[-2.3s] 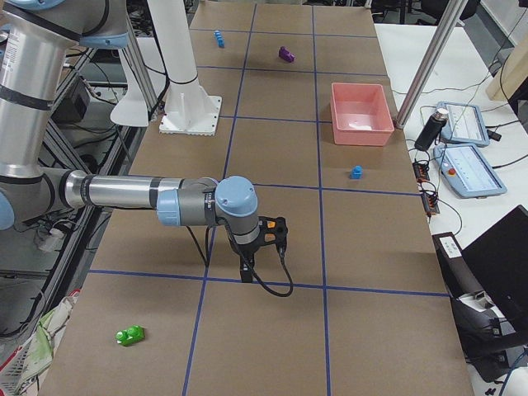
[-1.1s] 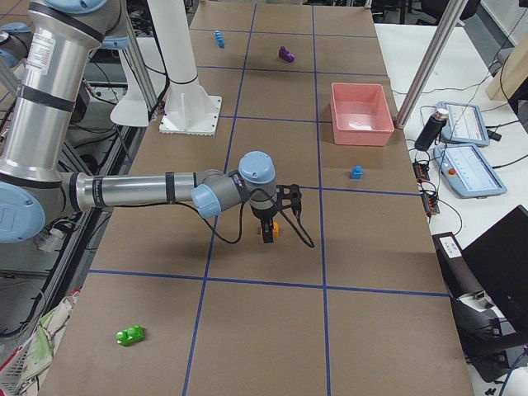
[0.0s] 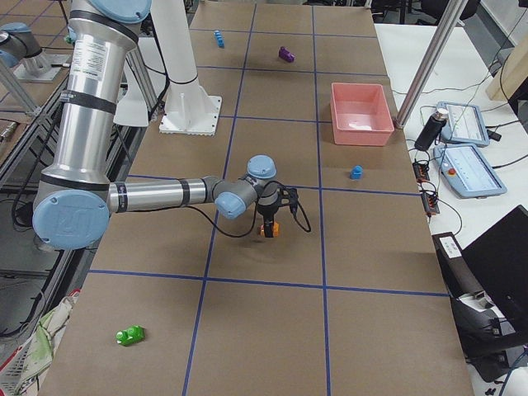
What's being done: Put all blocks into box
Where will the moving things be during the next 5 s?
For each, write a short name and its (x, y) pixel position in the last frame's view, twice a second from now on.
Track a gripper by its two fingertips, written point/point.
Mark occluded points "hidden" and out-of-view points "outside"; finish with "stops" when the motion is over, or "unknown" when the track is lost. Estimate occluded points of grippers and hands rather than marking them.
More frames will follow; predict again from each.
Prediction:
orange block: (270, 229) (271, 223) (275, 214) (305, 171) (335, 129) (354, 103) (350, 114) (346, 124) stops
robot's left gripper: outside outside outside outside outside outside outside/(301, 3) (305, 17)/(296, 22) (300, 36)/(289, 42) (292, 47)/(281, 53) (289, 52)/(281, 57)
robot's right gripper: (272, 217)/(272, 237) (273, 222)/(272, 237) (278, 211)/(277, 219) (308, 164)/(309, 172) (339, 123)/(340, 130) (356, 102)/(356, 107) (351, 107)/(352, 115) (346, 95)/(347, 108) (331, 105)/(335, 120) (321, 116)/(325, 132) (320, 117)/(324, 133)

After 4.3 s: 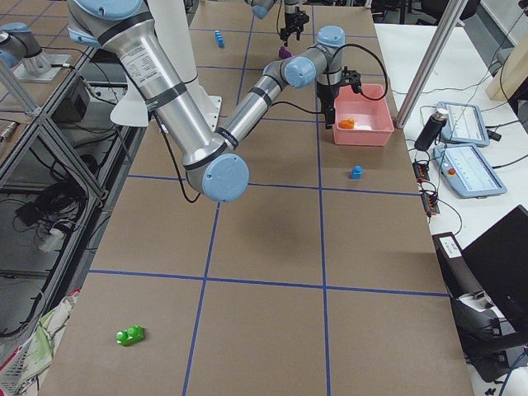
purple block: (286, 54) (288, 53) (291, 52) (293, 50) (318, 59) (342, 67) hidden hidden hidden (358, 110) (358, 110)
small blue block: (356, 172) (356, 172) (356, 172) (356, 172) (356, 172) (356, 172) (356, 172) (356, 172) (356, 172) (361, 159) (370, 132)
robot's left gripper: (296, 42)/(285, 48) (291, 50)/(280, 56) (287, 53)/(283, 56) (291, 50)/(289, 53) (308, 53)/(309, 55) (340, 68)/(343, 70) (355, 82)/(359, 87) (349, 80)/(356, 90) (347, 81)/(353, 90) (344, 81)/(350, 91) (324, 64)/(323, 74)
robot's right gripper: (324, 113)/(328, 129) (320, 116)/(324, 133) (320, 117)/(325, 134) (323, 122)/(328, 138) (334, 136)/(339, 153) (351, 147)/(357, 164) (359, 150)/(364, 166) (358, 157)/(362, 173) (354, 164)/(357, 178) (360, 165)/(361, 171) (374, 136)/(374, 142)

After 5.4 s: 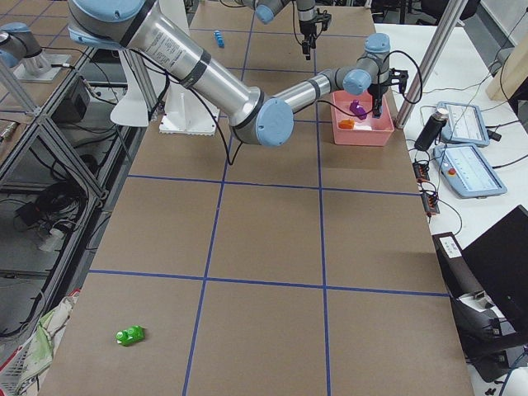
small blue block: (376, 113) (365, 107) (359, 109) (354, 113) stops
robot's left gripper: (313, 50)/(308, 61) (304, 36)/(296, 45) (293, 28)/(285, 37) (288, 27)/(281, 35) (270, 34)/(261, 41) (253, 40)/(241, 47) (240, 39)/(227, 44) (233, 35)/(220, 39) (224, 36)/(211, 40) (225, 37)/(211, 41) (223, 41)/(211, 44)
robot's right gripper: (378, 110)/(377, 116) (367, 105)/(366, 110) (359, 94)/(355, 106) (346, 83)/(343, 96) (329, 88)/(329, 101) (316, 105)/(318, 119) (308, 119)/(312, 134) (302, 130)/(306, 147) stops

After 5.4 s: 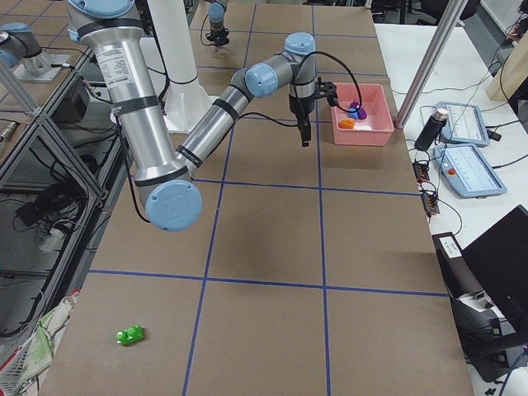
long blue block: (219, 39) (225, 39) hidden hidden hidden (338, 73) (355, 78) (349, 94) (346, 101) stops
robot's left gripper: (219, 42)/(214, 44) (227, 43)/(222, 45) (252, 50)/(248, 53) (276, 59)/(273, 62) (307, 65)/(305, 68) (343, 68)/(343, 72) (360, 74)/(360, 78) (356, 73)/(356, 83) (343, 59)/(339, 70) (324, 34)/(314, 43) (317, 23)/(306, 32)
robot's right gripper: (301, 129)/(306, 146) (301, 128)/(306, 145) (301, 128)/(306, 145) (299, 133)/(305, 150) (292, 158)/(301, 176) (278, 180)/(289, 201) (256, 202)/(266, 225) (232, 222)/(238, 248) (197, 246)/(200, 273) (153, 289)/(155, 318) (128, 311)/(129, 341)

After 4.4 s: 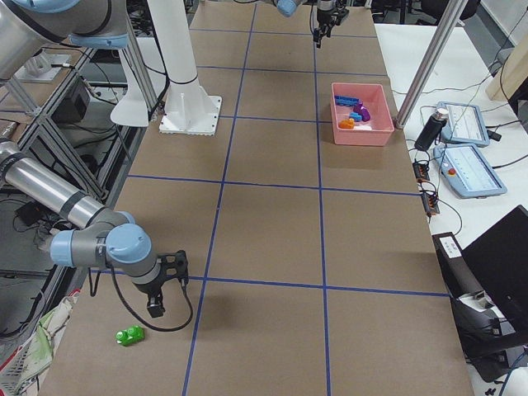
green block: (130, 335) (130, 335) (132, 335) (138, 335) (143, 335) (191, 304) (267, 253) (313, 196) (346, 136) (360, 115) hidden
robot's left gripper: (327, 39)/(318, 49) (318, 24)/(307, 33) (316, 23)/(305, 32) (316, 23)/(305, 32) (315, 24)/(305, 33) (315, 24)/(304, 33) (315, 25)/(304, 33) stops
robot's right gripper: (163, 281)/(164, 310) (130, 309)/(131, 338) (127, 321)/(128, 348) (125, 329)/(126, 348) (131, 333)/(132, 344) (176, 316)/(178, 327) (258, 257)/(261, 267) (318, 182)/(320, 191) (344, 126)/(345, 133) (362, 108)/(363, 114) (358, 108)/(359, 119)

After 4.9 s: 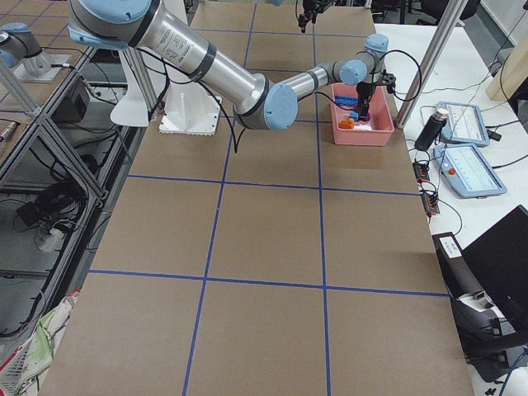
robot's left gripper: (311, 25)/(302, 33) (306, 19)/(298, 28) outside/(293, 7) outside outside outside stops
robot's right gripper: (359, 109)/(360, 120) (353, 102)/(354, 116) (338, 123)/(343, 138) (322, 152)/(330, 169) (296, 197)/(303, 220) (267, 228)/(269, 254) (246, 246)/(245, 274) (248, 245)/(247, 273) (250, 242)/(249, 271) (254, 239)/(254, 268) (254, 239)/(255, 267)

